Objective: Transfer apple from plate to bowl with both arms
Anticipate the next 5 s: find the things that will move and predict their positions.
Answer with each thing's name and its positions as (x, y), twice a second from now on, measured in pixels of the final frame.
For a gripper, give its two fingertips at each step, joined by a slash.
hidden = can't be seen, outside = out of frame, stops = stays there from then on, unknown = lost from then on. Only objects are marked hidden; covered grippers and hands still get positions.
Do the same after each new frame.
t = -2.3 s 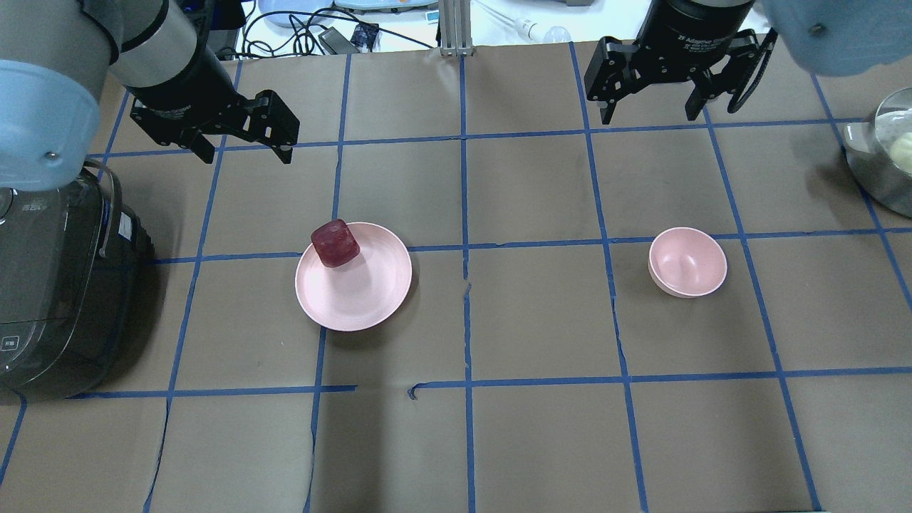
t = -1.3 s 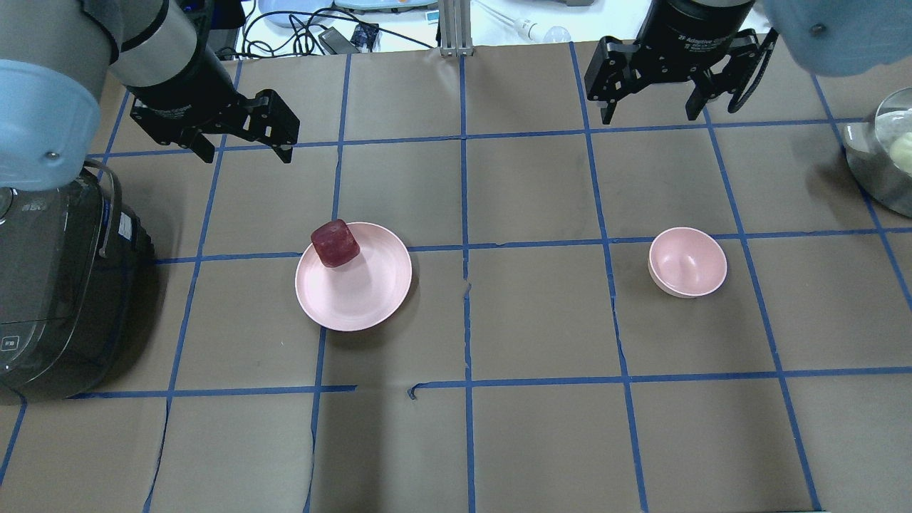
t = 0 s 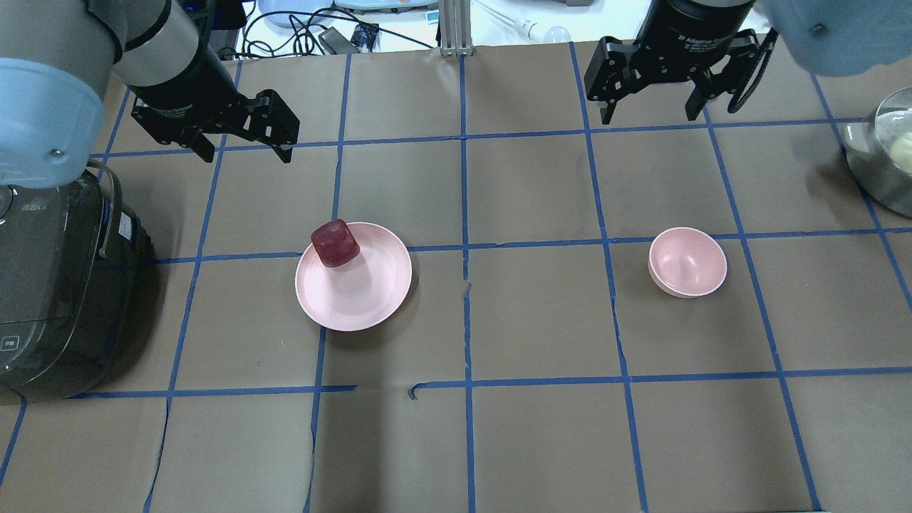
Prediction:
dark red apple: (335, 244) (335, 244) (335, 244) (335, 244) (335, 244) (335, 244) (335, 246) (335, 230) (362, 221) (386, 217) (386, 215)
small pink bowl: (687, 262) (687, 262) (687, 262) (687, 262) (687, 262) (687, 262) (687, 262) (687, 262) (683, 262) (665, 261) (618, 259)
robot's left gripper: (216, 158)/(287, 157) (219, 157)/(289, 156) (246, 152)/(311, 148) (290, 182)/(346, 174) (307, 222)/(357, 208) (311, 246)/(360, 230) (316, 258)/(358, 245) (319, 238)/(357, 230) (348, 233)/(388, 231) (372, 218)/(414, 220) (371, 213)/(413, 215)
robot's right gripper: (608, 116)/(686, 113) (608, 116)/(686, 114) (608, 117)/(685, 114) (608, 118)/(685, 116) (641, 122)/(720, 115) (692, 140)/(768, 136) (722, 192)/(788, 190) (714, 229)/(770, 228) (689, 262)/(730, 261) (705, 254)/(708, 254) (648, 231)/(651, 232)

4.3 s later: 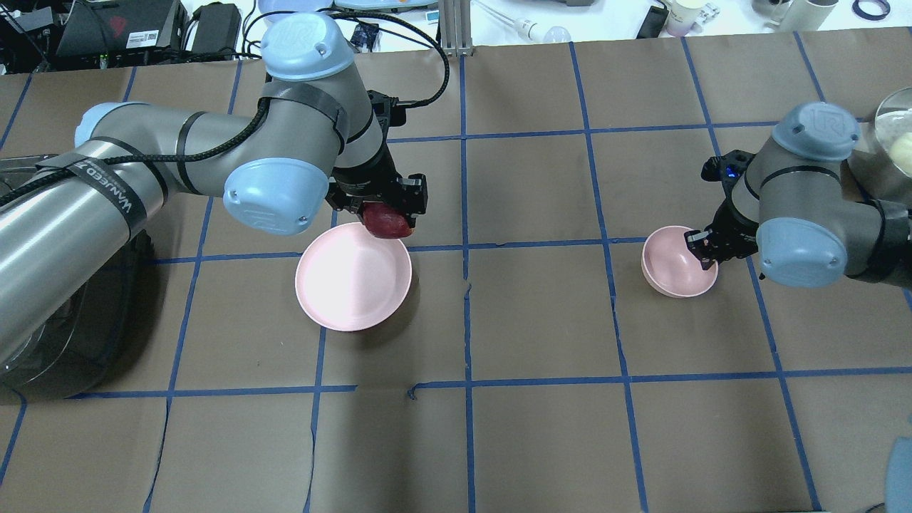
dark red apple: (386, 218) (386, 216) (385, 214) (391, 213) (446, 221) (502, 229) (525, 241) (533, 250) (538, 253) stops
small pink bowl: (680, 262) (633, 260) (586, 257) (544, 255) stops
robot's left gripper: (369, 222)/(411, 223) (372, 214)/(414, 216) (370, 213)/(411, 216) (366, 213)/(408, 216) (397, 217)/(439, 210) (481, 231)/(520, 215) (512, 254)/(550, 238) (517, 257)/(554, 241) (520, 253)/(557, 236) (514, 245)/(564, 222) (483, 228)/(536, 212)
robot's right gripper: (704, 262)/(709, 262) (677, 233)/(680, 233) (587, 250)/(590, 250) (570, 250)/(590, 253) (598, 181)/(660, 184) (627, 133)/(704, 135) (635, 128)/(716, 129) stops

